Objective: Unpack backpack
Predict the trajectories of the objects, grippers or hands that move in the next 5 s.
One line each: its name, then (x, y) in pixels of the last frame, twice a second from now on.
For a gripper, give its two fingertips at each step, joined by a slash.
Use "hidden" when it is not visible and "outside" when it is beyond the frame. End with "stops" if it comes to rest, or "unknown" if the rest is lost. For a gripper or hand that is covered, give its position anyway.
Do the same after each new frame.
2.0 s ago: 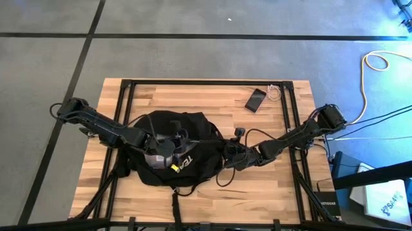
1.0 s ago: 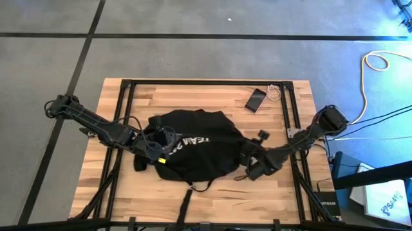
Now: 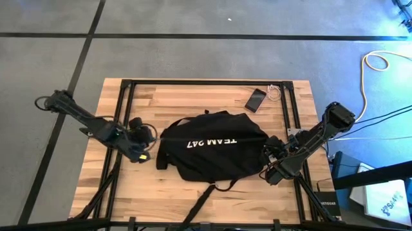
black waist bag: (214, 147) (211, 149) (209, 150) (206, 151) (201, 149) (199, 148) (198, 150) (196, 151) (194, 153) stops
robot's left gripper: (155, 139)/(155, 139) (141, 154)/(141, 154) (151, 155)/(151, 157) (162, 147)/(163, 149) (170, 146)/(171, 148) (177, 146)/(178, 149) (178, 151)/(178, 154) (170, 147)/(170, 151) (162, 138)/(161, 152) (159, 137)/(157, 154) (152, 129)/(154, 145)
robot's right gripper: (271, 142)/(272, 141) (269, 141)/(270, 141) (265, 141)/(265, 141) (248, 152)/(248, 151) (230, 148)/(230, 147) (219, 150)/(220, 150) (219, 157)/(220, 156) (218, 157)/(219, 157) (218, 157)/(218, 156) (223, 155)/(228, 143) (236, 153)/(243, 139)

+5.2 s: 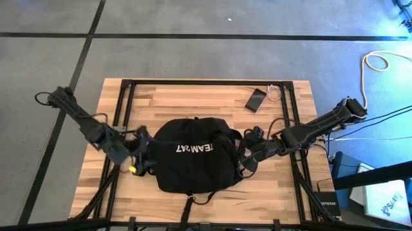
robot's left gripper: (161, 143)/(160, 161) (187, 184)/(179, 200) (192, 194)/(184, 212) (194, 187)/(190, 205) (197, 181)/(194, 199) (200, 175)/(198, 193) (203, 179)/(200, 196) (199, 196)/(193, 213) (203, 206)/(195, 220) (201, 200)/(196, 215) (199, 193)/(197, 207)
robot's right gripper: (237, 156)/(242, 141) (224, 174)/(223, 156) (217, 179)/(220, 163) (218, 181)/(221, 165) (217, 174)/(220, 157) (214, 165)/(220, 148) (213, 166)/(219, 149) stops

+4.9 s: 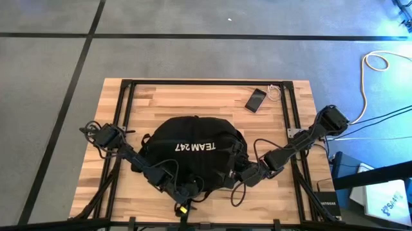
black waist bag: (194, 153) (194, 153) (192, 151) (196, 155) (199, 160) (197, 155) (194, 146) (192, 142) stops
robot's left gripper: (199, 193)/(197, 208) (198, 200)/(197, 203) (196, 194)/(196, 194) (193, 174)/(193, 174) (194, 164)/(194, 164) (196, 141)/(196, 142) (195, 125)/(195, 126) (194, 122)/(194, 122) stops
robot's right gripper: (212, 168)/(218, 151) (212, 168)/(218, 151) (219, 175)/(224, 157) (236, 175)/(245, 156) (236, 178)/(244, 159) (240, 162)/(252, 146) (250, 125)/(263, 115) (255, 112)/(269, 107) (259, 96)/(274, 93) (254, 89)/(268, 88) (262, 92)/(275, 92)

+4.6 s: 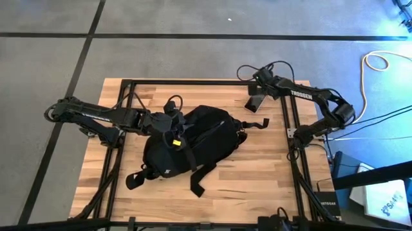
coiled white cable: hidden hidden hidden hidden hidden hidden (250, 76) (220, 114) (194, 131) (200, 131) (205, 128)
robot's right gripper: (256, 88)/(270, 88) (262, 91)/(275, 92) (262, 91)/(272, 92) (265, 90)/(270, 91) (266, 91)/(268, 92) (264, 85)/(265, 85) (246, 78)/(246, 78) (220, 114)/(220, 114) (188, 140)/(188, 139) (194, 136)/(194, 135) (200, 132)/(201, 132)

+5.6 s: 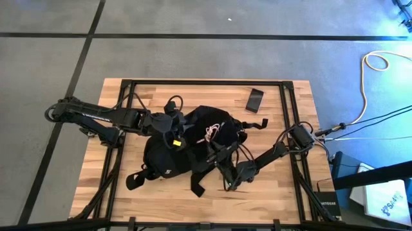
coiled white cable: (212, 132) (205, 132) (202, 130) (200, 130) (200, 130) (198, 132) (198, 133) (198, 134) (200, 138) (201, 139) hidden
robot's right gripper: (206, 139)/(207, 138) (198, 145)/(210, 136) (202, 127)/(207, 122) (208, 114)/(208, 114) (207, 118)/(207, 118) (202, 118)/(202, 118) (203, 116)/(203, 116) (203, 121)/(203, 121) (211, 138)/(211, 138) (196, 135)/(196, 135) (201, 141)/(201, 141)

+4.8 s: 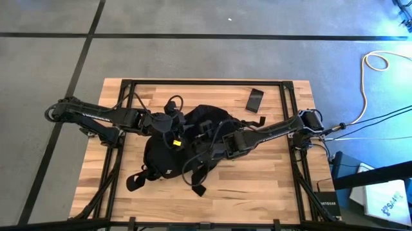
robot's right gripper: (197, 139)/(197, 139) (207, 139)/(207, 139) (197, 134)/(197, 134) (204, 135)/(204, 135) (205, 143)/(205, 143) (235, 116)/(235, 116) (265, 84)/(272, 82) (257, 88)/(266, 88) (256, 92)/(267, 93) (252, 98)/(265, 100) (247, 98)/(259, 101)

